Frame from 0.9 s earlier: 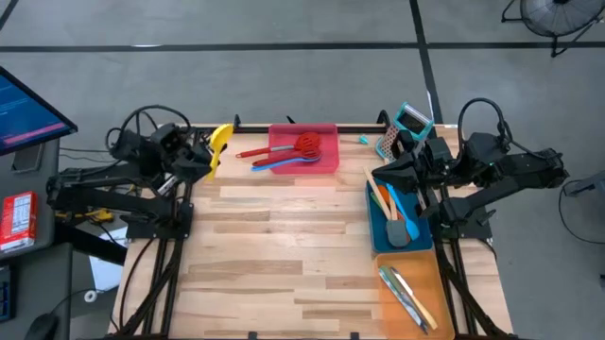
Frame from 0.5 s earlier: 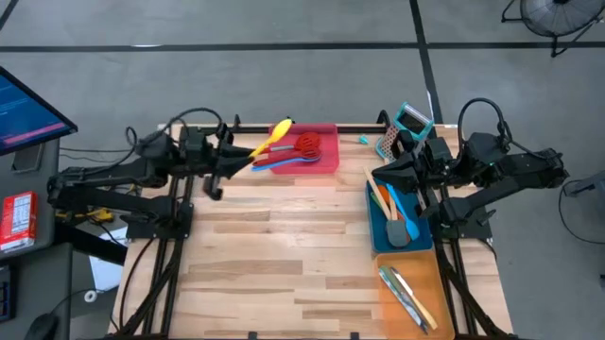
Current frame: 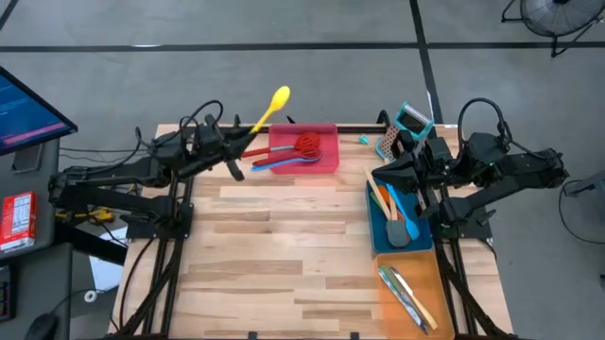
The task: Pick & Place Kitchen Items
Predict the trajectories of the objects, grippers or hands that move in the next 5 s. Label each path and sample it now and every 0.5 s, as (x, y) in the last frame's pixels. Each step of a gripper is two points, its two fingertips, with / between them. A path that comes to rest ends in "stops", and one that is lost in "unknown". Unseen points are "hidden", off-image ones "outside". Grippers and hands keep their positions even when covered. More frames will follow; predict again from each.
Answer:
yellow plastic spoon: (269, 110) (281, 121) (283, 129) (286, 138) (288, 146) (285, 150) stops
robot's left gripper: (257, 132)/(258, 134) (265, 134)/(266, 136) (269, 135)/(270, 137) (275, 133)/(275, 135) (279, 149)/(279, 151) (278, 148)/(280, 153) (252, 115)/(257, 123) (195, 119)/(195, 119) (220, 137)/(220, 137) (232, 152)/(232, 152) (230, 161)/(230, 161)
robot's right gripper: (373, 173)/(373, 173) (370, 170)/(370, 170) (369, 168)/(369, 167) (369, 168)/(369, 167) (369, 168)/(369, 167) (369, 168)/(369, 168) (368, 166)/(368, 165) (400, 101)/(400, 101) (389, 129)/(389, 129) (387, 143)/(387, 143) (395, 143)/(395, 143)

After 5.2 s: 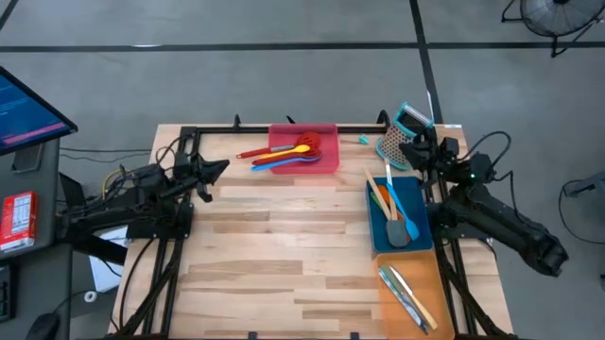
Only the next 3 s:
robot's right gripper: (398, 143)/(398, 143) (395, 148)/(395, 148) (393, 149)/(393, 149) (383, 159)/(383, 159) (381, 165)/(382, 165) stops

